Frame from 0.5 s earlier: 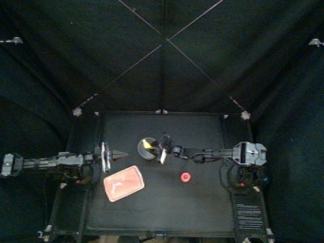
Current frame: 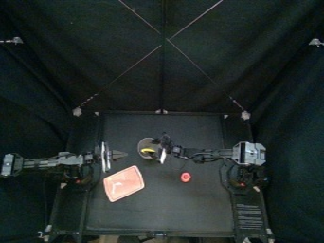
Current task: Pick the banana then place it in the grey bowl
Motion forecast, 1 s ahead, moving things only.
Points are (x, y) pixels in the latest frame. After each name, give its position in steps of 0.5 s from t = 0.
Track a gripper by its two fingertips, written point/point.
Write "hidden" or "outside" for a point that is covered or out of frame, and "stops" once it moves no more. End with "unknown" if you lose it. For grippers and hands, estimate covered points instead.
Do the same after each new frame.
right gripper: (149, 143)/(144, 153) (163, 148)/(161, 159) (171, 151)/(170, 162)

